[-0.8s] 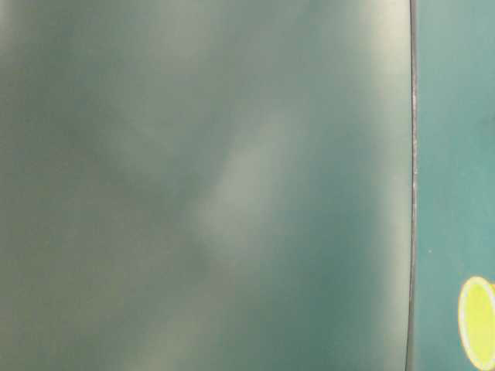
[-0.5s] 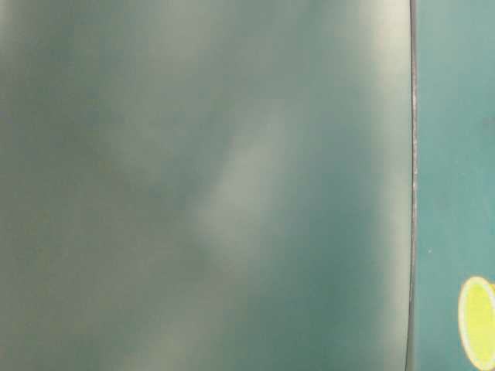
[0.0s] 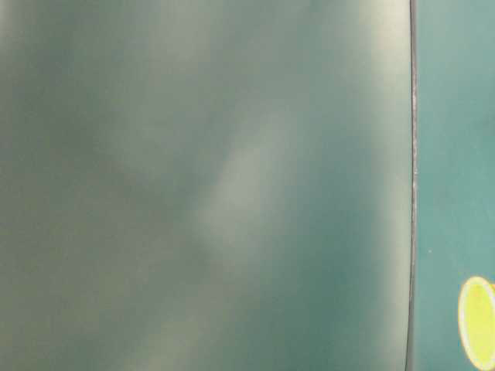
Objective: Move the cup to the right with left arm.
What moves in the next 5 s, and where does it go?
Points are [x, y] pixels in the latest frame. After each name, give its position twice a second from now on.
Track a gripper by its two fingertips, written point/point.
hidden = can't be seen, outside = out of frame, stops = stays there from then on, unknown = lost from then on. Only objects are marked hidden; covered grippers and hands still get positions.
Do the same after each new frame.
yellow-orange plastic cup: [481, 323] [481, 323] [481, 323] [481, 323] [482, 321] [481, 313] [478, 297] [460, 243] [433, 166] [407, 90] hidden
black robot gripper: outside outside outside outside [480, 347]/[493, 358] [486, 320]/[493, 333] [477, 296]/[493, 316] [454, 239]/[477, 251] [423, 160]/[449, 159] [392, 82]/[421, 66] outside

